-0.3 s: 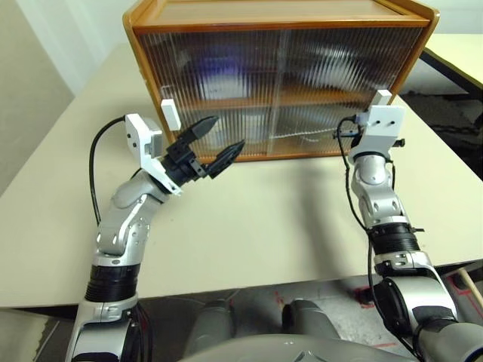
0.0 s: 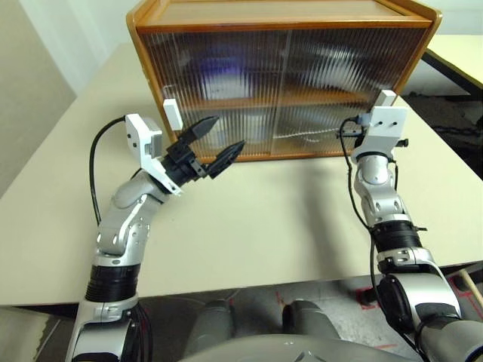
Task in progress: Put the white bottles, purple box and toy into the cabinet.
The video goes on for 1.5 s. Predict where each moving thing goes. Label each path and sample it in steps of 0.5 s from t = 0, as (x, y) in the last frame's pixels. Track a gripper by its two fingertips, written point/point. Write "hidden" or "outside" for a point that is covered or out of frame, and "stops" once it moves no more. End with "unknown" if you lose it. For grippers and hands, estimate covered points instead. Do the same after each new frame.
left gripper: (219, 117)/(245, 140) (221, 118)/(248, 143) (182, 137)/(214, 149) (141, 168)/(178, 170)
right gripper: (374, 108)/(378, 108) (368, 121)/(377, 121) (364, 160)/(401, 155) (365, 172)/(401, 167)

